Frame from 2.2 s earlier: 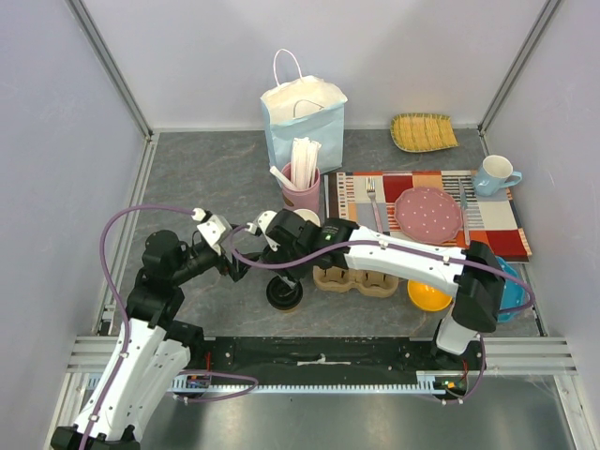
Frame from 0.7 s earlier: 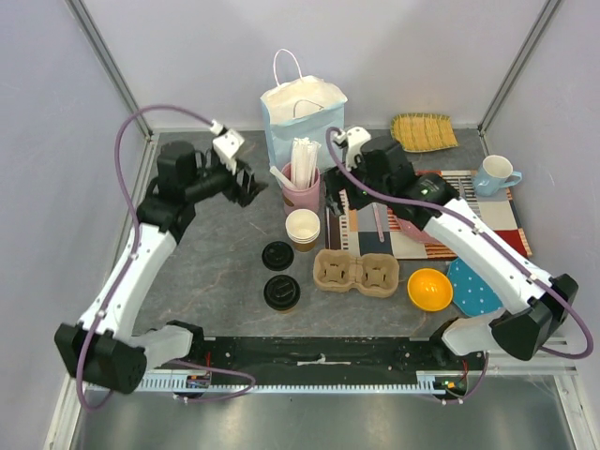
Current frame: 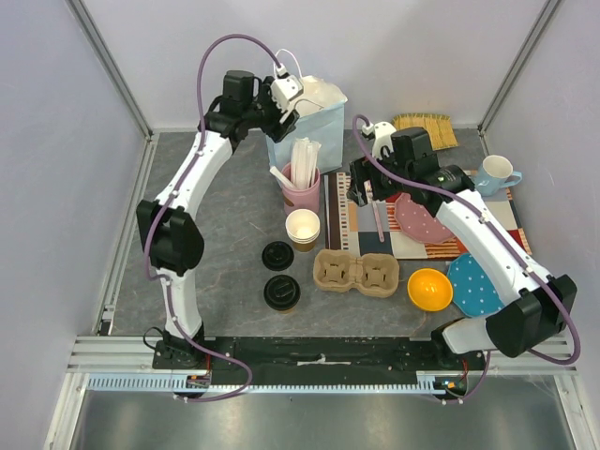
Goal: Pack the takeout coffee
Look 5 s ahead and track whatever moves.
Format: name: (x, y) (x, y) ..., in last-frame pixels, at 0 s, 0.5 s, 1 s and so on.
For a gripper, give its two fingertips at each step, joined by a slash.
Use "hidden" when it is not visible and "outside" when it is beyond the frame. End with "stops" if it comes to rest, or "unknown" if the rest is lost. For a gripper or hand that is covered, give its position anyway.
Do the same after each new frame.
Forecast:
light blue paper bag: (304, 125) (295, 125) (245, 131) (222, 166) (227, 205) (217, 216) (212, 223) (208, 225) (200, 223) stops
robot's left gripper: (280, 107)/(295, 127) (283, 122)/(283, 122) (246, 113)/(246, 113) (216, 195)/(216, 195) (214, 221)/(214, 221) (201, 231)/(201, 231) (202, 236)/(203, 237) (188, 204)/(211, 234) (261, 215)/(267, 239) (331, 268)/(324, 290) (345, 278)/(341, 292)
robot's right gripper: (348, 195)/(373, 184) (348, 196)/(372, 185) (340, 192)/(365, 183) (336, 192)/(359, 182) (335, 191)/(359, 182) (335, 189)/(359, 180) (334, 189)/(358, 180) (368, 215)/(391, 211) (377, 230)/(402, 227) (388, 223)/(416, 222) (391, 227)/(419, 226)

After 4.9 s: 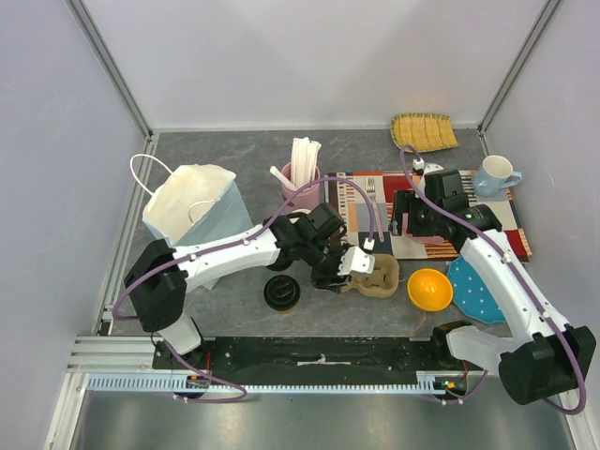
brown cardboard cup carrier: (356, 273) (356, 273) (358, 271) (357, 266) (352, 244) (338, 194) (267, 128) (204, 141) (190, 178) (194, 193) (196, 199)
robot's left gripper: (344, 277)/(340, 292) (342, 282)/(341, 293) (342, 286)/(342, 289) (343, 274)/(343, 274) (337, 255)/(337, 255) (330, 217)/(330, 217) (263, 149)/(263, 149) (177, 153)/(177, 153) (190, 194)/(190, 194) (189, 208)/(189, 208) (196, 214)/(196, 214)
robot's right gripper: (391, 227)/(419, 227) (391, 227)/(420, 226) (391, 226)/(420, 225) (391, 227)/(419, 225) (383, 214)/(413, 216) (382, 196)/(412, 201) (396, 145)/(427, 148) (378, 155)/(407, 158) (379, 161)/(408, 164) (379, 162)/(408, 165) (381, 169)/(410, 171)

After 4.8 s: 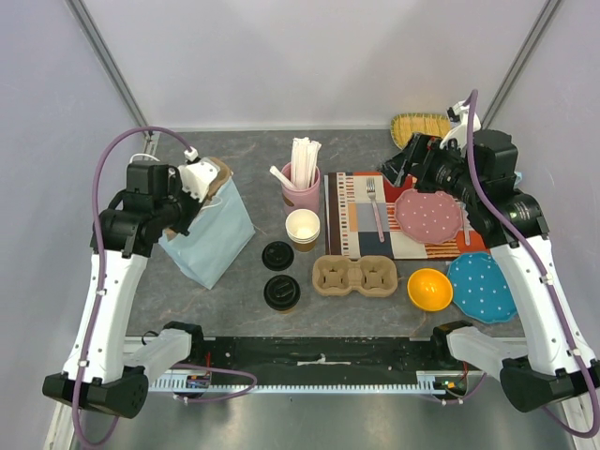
light blue paper bag: (204, 226) (204, 226) (205, 225) (209, 222) (216, 221) (222, 222) (227, 222) (227, 220) (223, 219) stops
brown cardboard cup carrier: (196, 198) (196, 204) (195, 208) (200, 206) (211, 210) (219, 218) (223, 227) (223, 231) hidden hidden hidden
robot's left gripper: (194, 212)/(194, 212) (192, 227)/(192, 227) (194, 229)/(194, 229) (205, 211)/(205, 211) (210, 205)/(210, 205) (220, 224)/(220, 224) (220, 232)/(221, 233) (212, 212)/(223, 227) (198, 184)/(218, 204) (191, 162)/(215, 182) (223, 181)/(237, 202)
robot's right gripper: (380, 166)/(409, 168) (381, 170)/(410, 172) (379, 170)/(408, 172) (380, 170)/(409, 172) (380, 170)/(409, 172) (380, 170)/(409, 172) (381, 171)/(411, 172) (381, 171)/(410, 173) (373, 171)/(401, 173) (369, 169)/(395, 171) (366, 167)/(392, 170)

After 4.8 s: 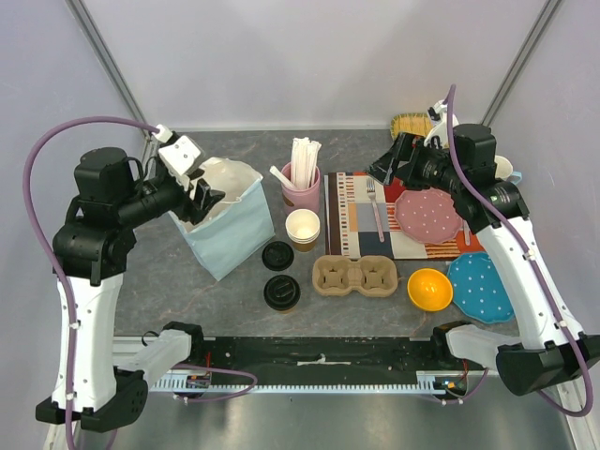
coffee cup with black lid: (282, 293) (282, 293) (282, 293) (282, 293) (282, 293) (282, 293) (279, 296) (276, 297) (277, 294) (283, 263) (254, 195)
robot's left gripper: (205, 171)/(224, 192) (255, 222)/(260, 246) (275, 275)/(271, 295) (298, 285)/(290, 298) (302, 276)/(293, 284) (297, 280)/(289, 286) (292, 285)/(289, 286) (290, 288)/(290, 288) (286, 286)/(286, 286) (300, 244)/(300, 244) (256, 167)/(256, 167)
robot's right gripper: (367, 168)/(393, 171) (366, 168)/(392, 171) (369, 176)/(395, 180) (371, 186)/(397, 189) (375, 199)/(402, 199) (375, 199)/(403, 199) (375, 199)/(402, 199) (375, 199)/(402, 199) (373, 199)/(400, 199) (369, 197)/(396, 197) (366, 195)/(392, 196)

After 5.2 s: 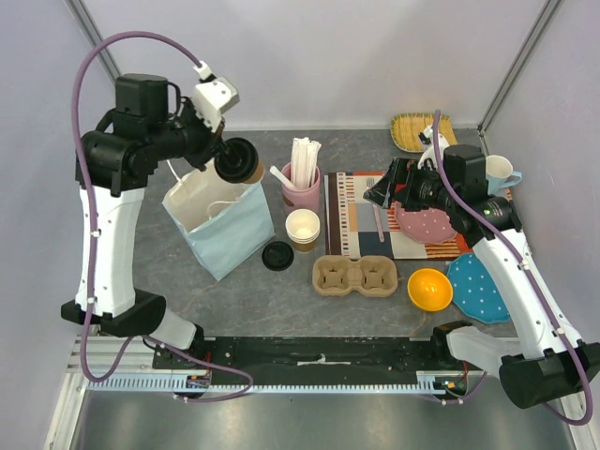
coffee cup with black lid: (239, 161) (203, 169) (200, 198) (205, 222) (207, 230) (207, 230) (206, 229) hidden hidden hidden hidden
robot's left gripper: (226, 145)/(226, 145) (182, 145)/(182, 145) (192, 197)/(192, 197) (202, 212)/(202, 212) (207, 217)/(207, 217) (207, 216)/(207, 216) (208, 214)/(208, 214) (209, 221)/(209, 221) (209, 219)/(210, 221) (208, 211)/(208, 219) (206, 204)/(207, 215)

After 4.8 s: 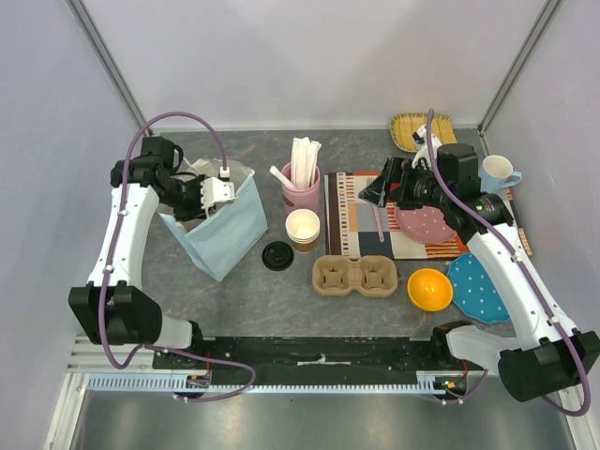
robot's left gripper: (207, 206)/(207, 217) (206, 204)/(206, 215) (207, 203)/(208, 215) (209, 203)/(210, 215) (209, 198)/(211, 210) (202, 167)/(208, 182) (202, 158)/(210, 173) (204, 166)/(212, 181) (204, 168)/(213, 183) (193, 164)/(206, 176) (184, 178)/(201, 190)
robot's right gripper: (361, 194)/(385, 195) (360, 194)/(385, 195) (360, 195)/(385, 195) (360, 195)/(385, 196) (359, 195)/(384, 196) (358, 196)/(382, 197) (355, 197)/(380, 198) (354, 198)/(379, 198) (349, 199)/(374, 198) (340, 193)/(365, 190) (339, 179)/(363, 173)

